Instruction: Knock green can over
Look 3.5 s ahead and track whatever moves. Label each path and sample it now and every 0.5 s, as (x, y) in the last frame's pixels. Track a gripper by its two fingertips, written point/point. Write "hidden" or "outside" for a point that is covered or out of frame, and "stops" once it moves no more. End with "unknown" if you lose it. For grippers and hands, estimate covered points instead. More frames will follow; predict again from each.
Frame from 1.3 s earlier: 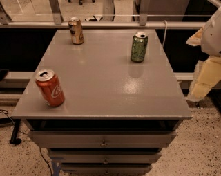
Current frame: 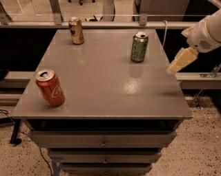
green can: (139, 47) (139, 47) (139, 47) (139, 47) (139, 47) (127, 57) (114, 67) (115, 68)
robot gripper: (168, 71)/(182, 33) (158, 63)/(172, 32) (148, 54)/(161, 31) (140, 53)/(149, 34) (135, 56)/(142, 37) (139, 55)/(139, 37) (143, 55)/(137, 36) (146, 58)/(141, 38)

